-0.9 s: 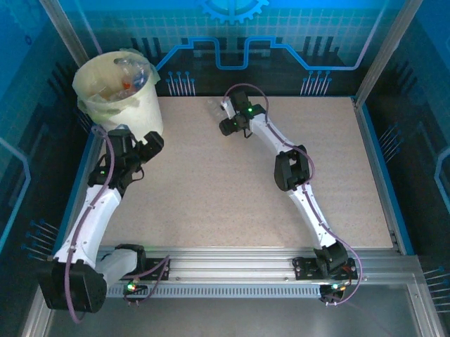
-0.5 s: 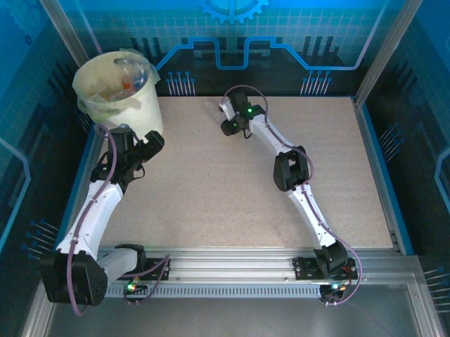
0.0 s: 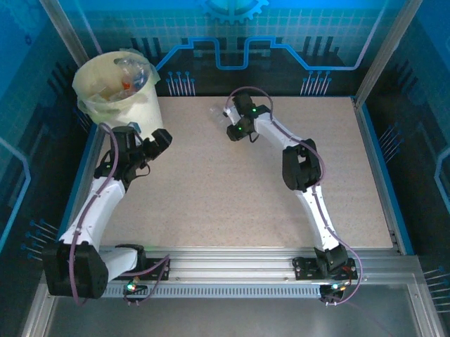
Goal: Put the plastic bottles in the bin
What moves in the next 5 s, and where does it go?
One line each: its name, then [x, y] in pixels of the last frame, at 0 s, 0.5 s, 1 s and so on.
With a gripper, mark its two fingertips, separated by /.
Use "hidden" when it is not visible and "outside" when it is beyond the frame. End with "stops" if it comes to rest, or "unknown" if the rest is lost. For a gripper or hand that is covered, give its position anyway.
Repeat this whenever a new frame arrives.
clear plastic bottle with white cap: [223, 119] [231, 124] [233, 138] [222, 144] [220, 141] [215, 140] [195, 136] [158, 113] [118, 86] [96, 68] [102, 67]
robot's left gripper: [151, 152]/[167, 137] [176, 151]/[189, 137] [200, 148]/[211, 136] [217, 140]/[225, 132] [221, 138]/[225, 133] [216, 136]/[222, 132] [197, 132]/[205, 128] [141, 109]/[152, 103] [97, 85]/[110, 78] [81, 66]/[92, 57] [82, 69]/[96, 49]
robot's right gripper: [231, 136]/[236, 133] [240, 143]/[245, 140] [241, 160]/[246, 158] [230, 165]/[235, 164] [225, 165]/[231, 164] [224, 163]/[242, 158] [238, 153]/[260, 146] [257, 143]/[283, 140] [259, 141]/[285, 140] [262, 142]/[289, 141] [266, 143]/[293, 142]

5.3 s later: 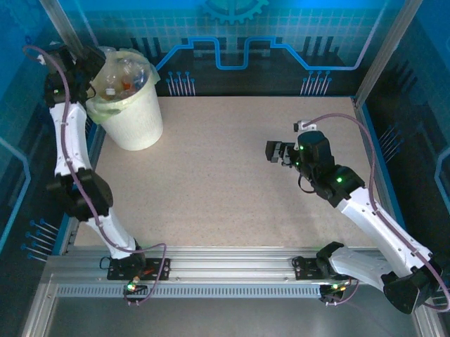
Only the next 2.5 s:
robot's left gripper: [81, 76]/[95, 54] [83, 110]/[103, 91] [106, 177]/[126, 160] [131, 171]/[154, 164] [145, 162]/[168, 160] [141, 159]/[164, 156]
robot's right gripper: [272, 143]/[300, 144] [286, 147]/[313, 151] [306, 161]/[332, 165] [297, 159]/[321, 157] [289, 159]/[312, 154] [288, 158]/[311, 154]

